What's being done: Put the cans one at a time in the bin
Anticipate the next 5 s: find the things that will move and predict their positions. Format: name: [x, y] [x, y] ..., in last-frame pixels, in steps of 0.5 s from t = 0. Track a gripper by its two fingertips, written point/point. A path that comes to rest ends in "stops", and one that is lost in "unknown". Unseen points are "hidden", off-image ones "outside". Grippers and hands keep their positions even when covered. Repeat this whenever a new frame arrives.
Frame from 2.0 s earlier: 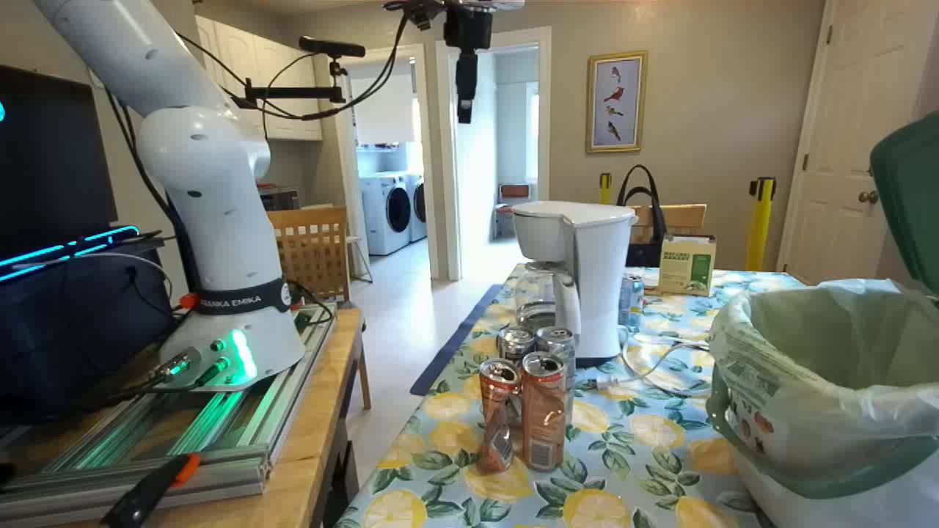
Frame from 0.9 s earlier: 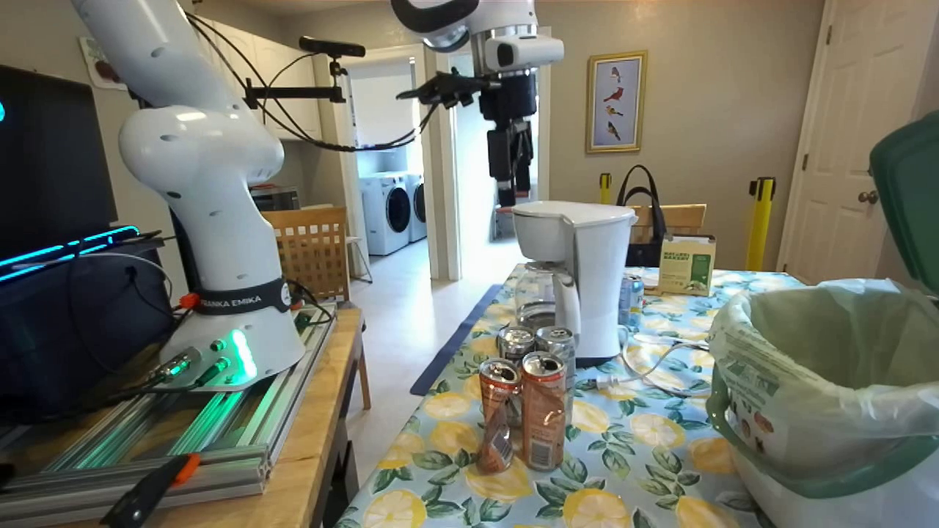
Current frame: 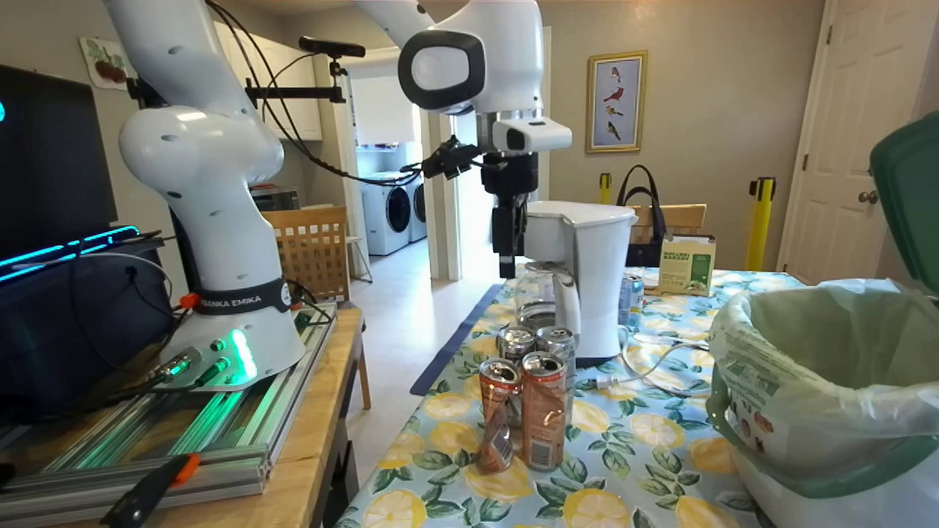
dented silver can: [516, 375] [516, 375] [516, 375] [516, 375] [515, 371] [517, 338] [541, 274] [599, 216] [670, 225] [742, 238] [811, 266]
gripper: [508, 277]/[518, 257] [503, 305]/[510, 285] [513, 329]/[513, 309] [523, 345]/[516, 323] [518, 350]/[511, 335] [518, 314]/[509, 301] [538, 240]/[527, 234] [593, 173]/[582, 175] [675, 149]/[658, 154] [758, 171]/[728, 176] [812, 192]/[767, 196]

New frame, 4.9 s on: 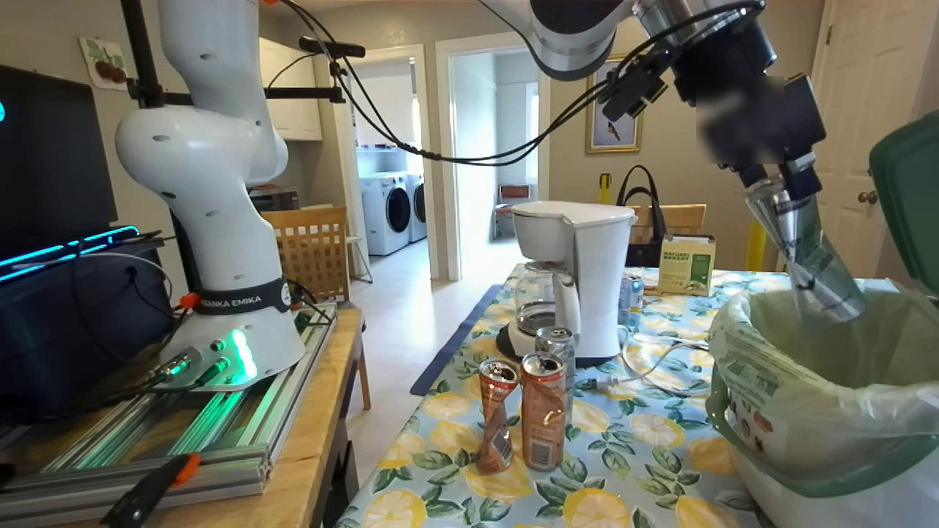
dented silver can: [804, 249] [853, 370] [857, 378] stops
gripper: [807, 194]/[766, 197] [720, 188]/[683, 188] [587, 235]/[573, 226] [551, 256]/[546, 245] [543, 312]/[537, 294] [555, 344]/[544, 322] [564, 353]/[552, 335] [570, 352]/[556, 335] [571, 350]/[553, 329] [572, 348]/[553, 327] [567, 352]/[554, 337]

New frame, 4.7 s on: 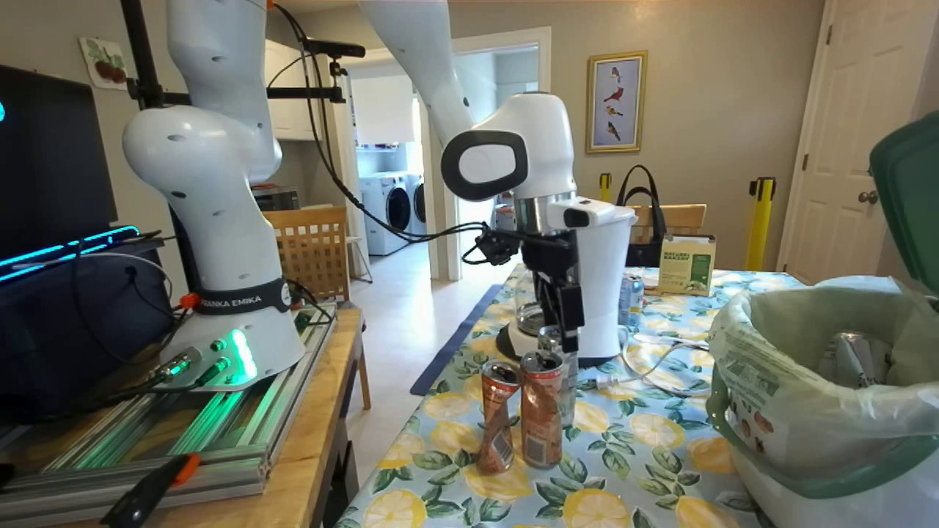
tall silver can: [556, 377] [575, 360] [630, 303] [702, 224] [764, 218] [819, 257] [855, 386] stops
gripper: [570, 349]/[552, 330] [575, 345]/[562, 331] [625, 267]/[611, 262] [691, 151]/[675, 162] [766, 146]/[740, 158] [816, 194]/[784, 196] [839, 199]/[793, 198] [680, 224]/[666, 213] [567, 290]/[566, 267] [544, 338]/[540, 311] [537, 368]/[528, 340]

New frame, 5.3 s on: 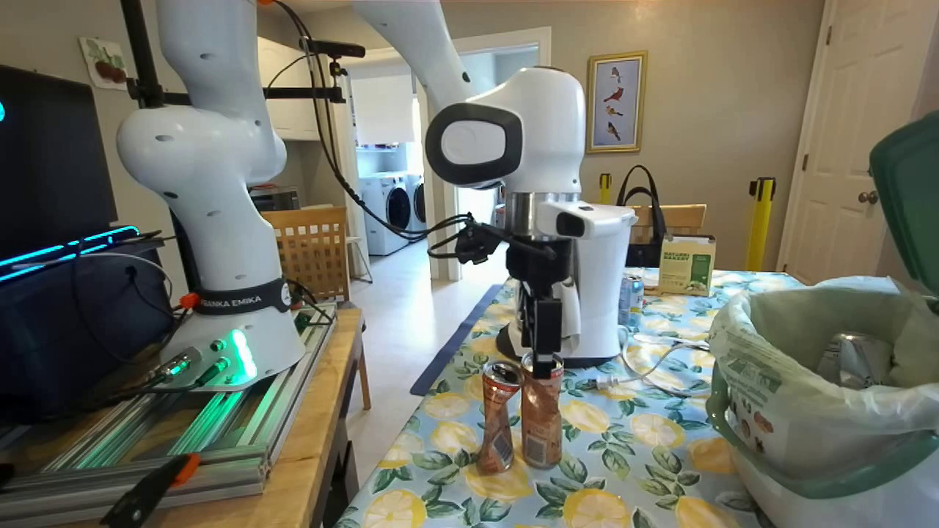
tall orange can: [541, 411] [548, 411] [553, 410] [585, 384] [640, 320] [698, 270] [763, 248] [808, 291] [824, 363] [829, 369] [833, 374]
gripper: [541, 377]/[529, 348] [551, 386]/[542, 367] [558, 385]/[548, 366] [582, 372]/[569, 354] [623, 306]/[608, 296] [701, 191]/[676, 197] [768, 158]/[733, 171] [820, 195]/[777, 204] [810, 181]/[761, 189] [633, 195]/[616, 197] [532, 254]/[529, 247]

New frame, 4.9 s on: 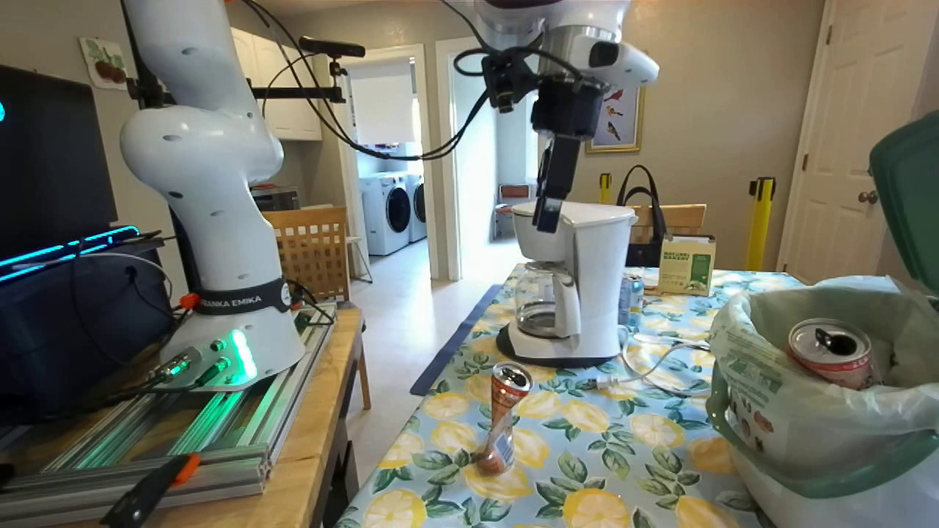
crushed orange can: [503, 418] [503, 418] [503, 418] [503, 418] [503, 418] [503, 418] [503, 417] [504, 415] [504, 413] [520, 398] [565, 356]
gripper: [545, 232]/[540, 228] [521, 307]/[520, 290] [512, 358]/[506, 332] [510, 378]/[503, 347] [514, 386]/[508, 355] [512, 393]/[506, 361] [522, 394]/[506, 362] [531, 395]/[500, 364] [537, 397]/[499, 371] [531, 407]/[508, 390] [569, 378]/[544, 365]

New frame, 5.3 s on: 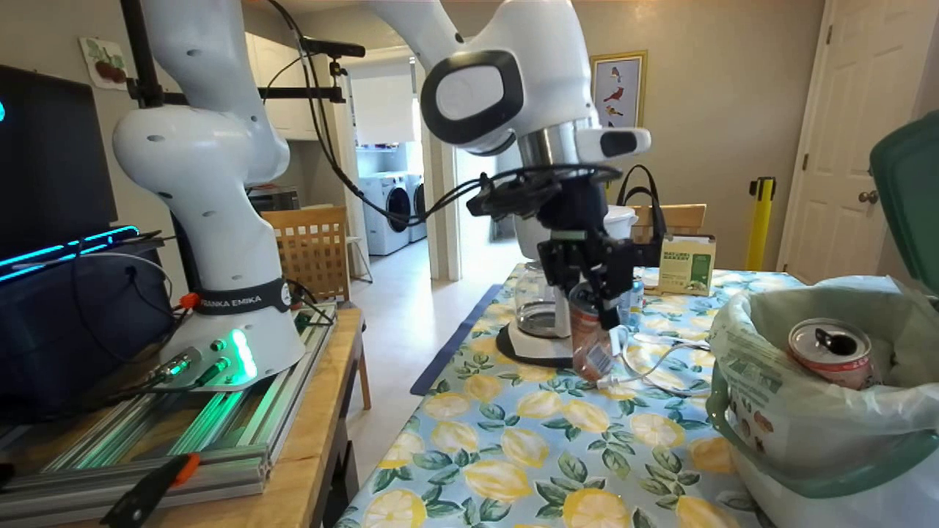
tall orange can: [833, 374] [833, 374] [833, 374] [848, 379] [881, 382] [895, 382] [894, 382] [894, 381] [894, 381] [894, 381] [904, 386]
crushed orange can: [590, 333] [664, 293] [739, 253] [791, 324] [817, 384] [826, 392] [826, 392] [826, 392] [826, 392] [826, 392] [835, 402]
gripper: [609, 327]/[583, 319] [708, 213]/[677, 221] [771, 189]/[737, 201] [823, 220]/[774, 231] [851, 203]/[785, 220] [814, 237]/[769, 247] [831, 279]/[786, 269] [835, 289]/[780, 264] [873, 312]/[803, 284] [902, 327]/[826, 296] [896, 339]/[823, 306]

